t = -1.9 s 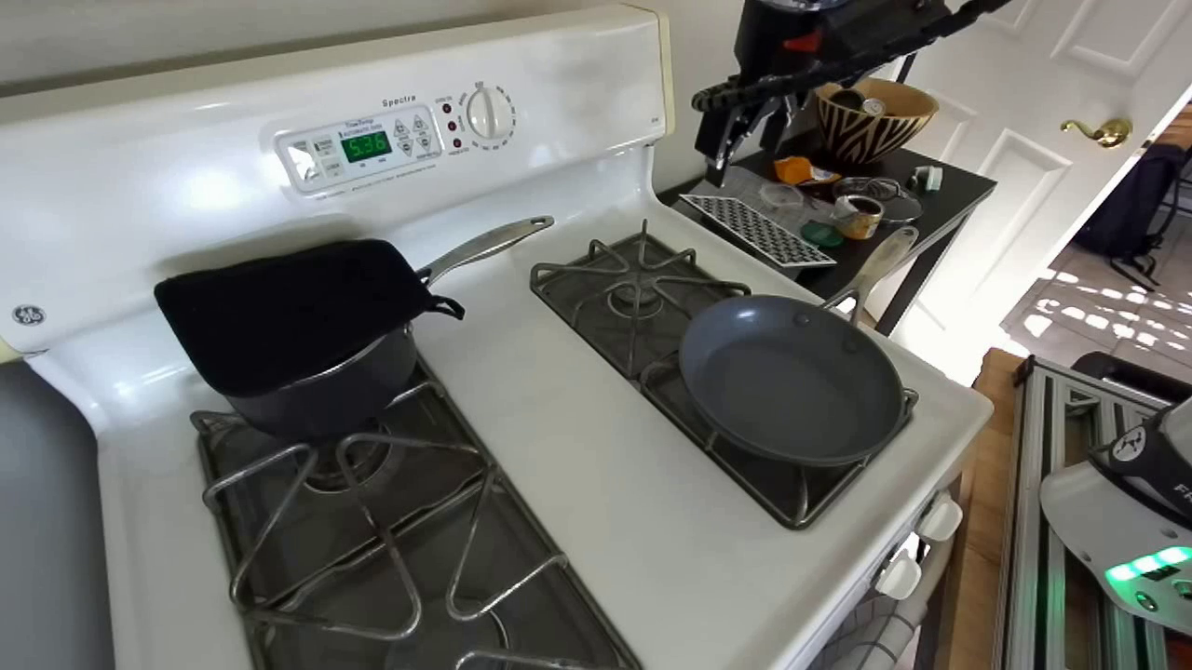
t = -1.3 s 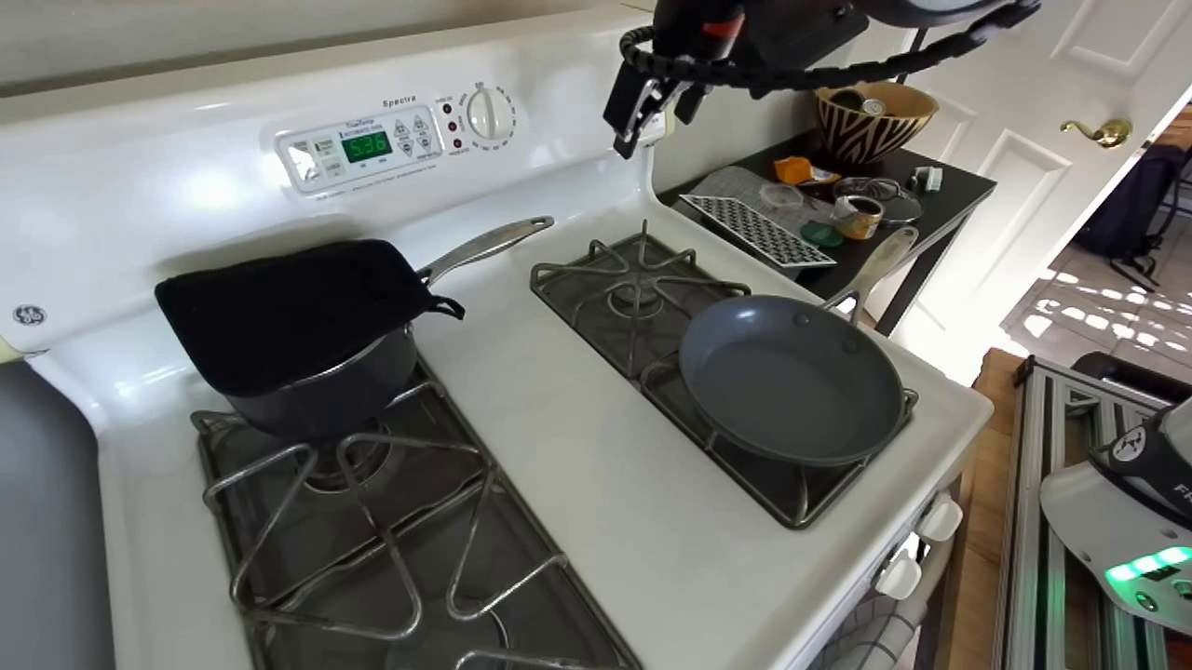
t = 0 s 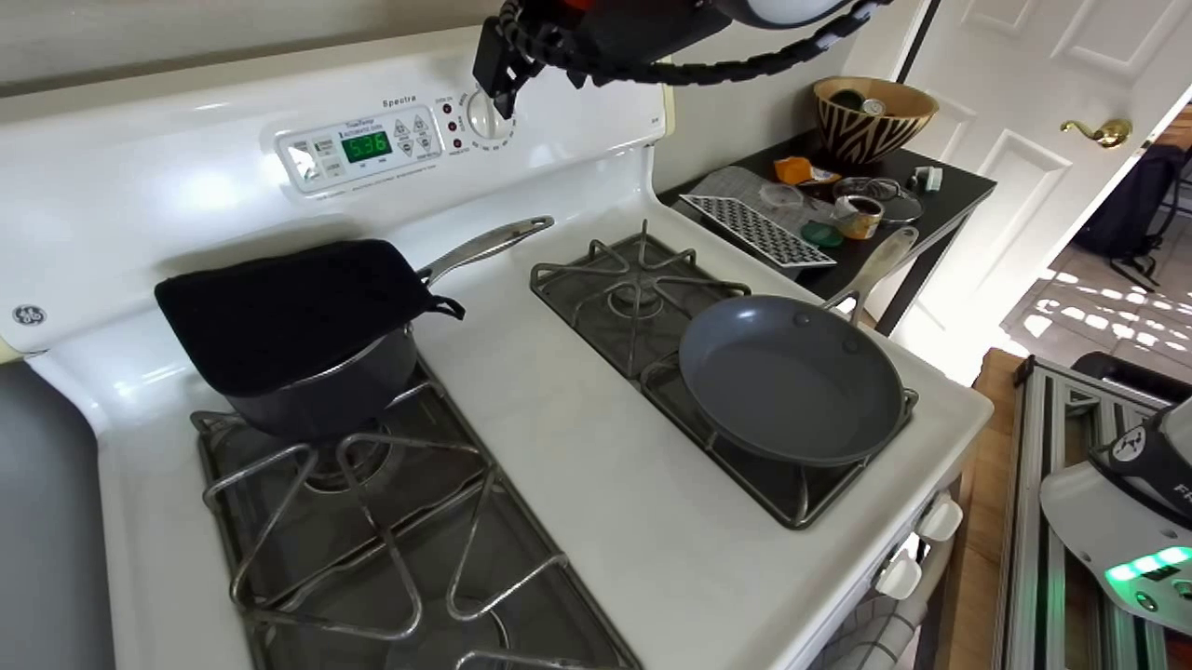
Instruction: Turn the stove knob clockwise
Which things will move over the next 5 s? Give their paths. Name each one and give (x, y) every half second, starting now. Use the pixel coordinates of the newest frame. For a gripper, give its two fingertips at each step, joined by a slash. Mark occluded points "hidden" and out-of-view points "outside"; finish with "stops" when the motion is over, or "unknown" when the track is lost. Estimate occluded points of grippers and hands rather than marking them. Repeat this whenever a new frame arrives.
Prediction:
gripper: (570, 80)/(505, 111) (546, 90)/(481, 118) (548, 99)/(486, 128) (548, 100)/(486, 129) (546, 91)/(484, 120) (533, 103)/(492, 123) (527, 103)/(492, 120) (515, 107)/(483, 122) (500, 111)/(488, 116) stops

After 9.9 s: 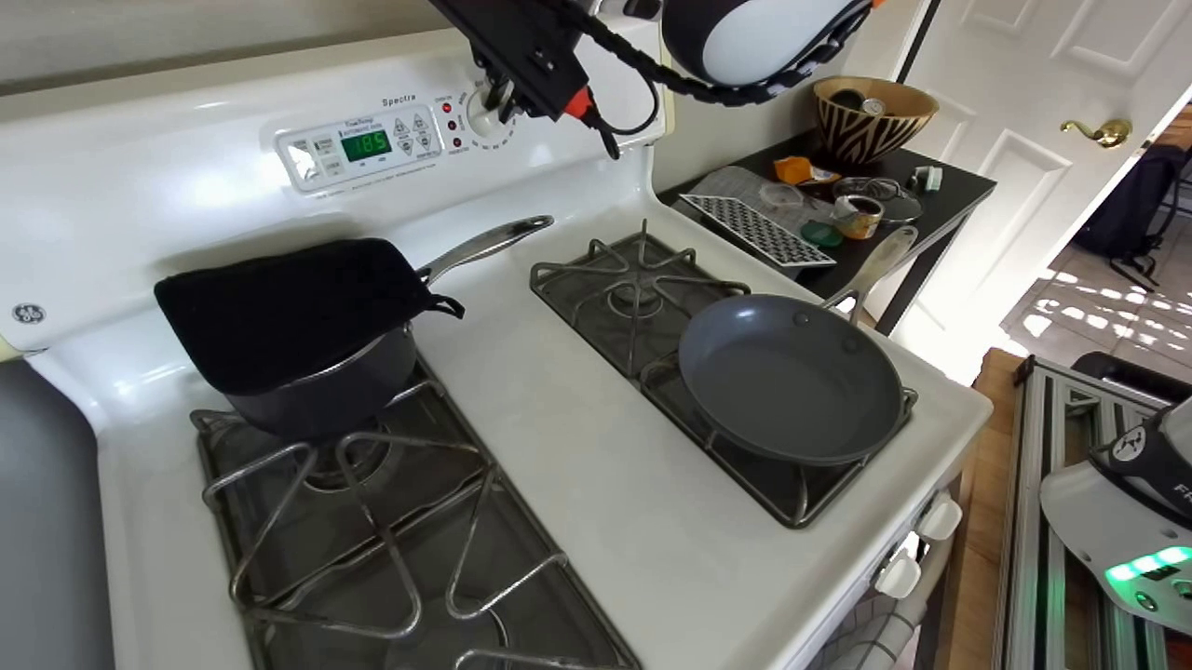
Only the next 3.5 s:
gripper: (501, 114)/(496, 109) (502, 114)/(497, 109) (502, 115)/(497, 109) (522, 120)/(488, 82) (534, 121)/(474, 59) (544, 97)/(467, 49) (553, 56)/(466, 35) (546, 28)/(464, 36)

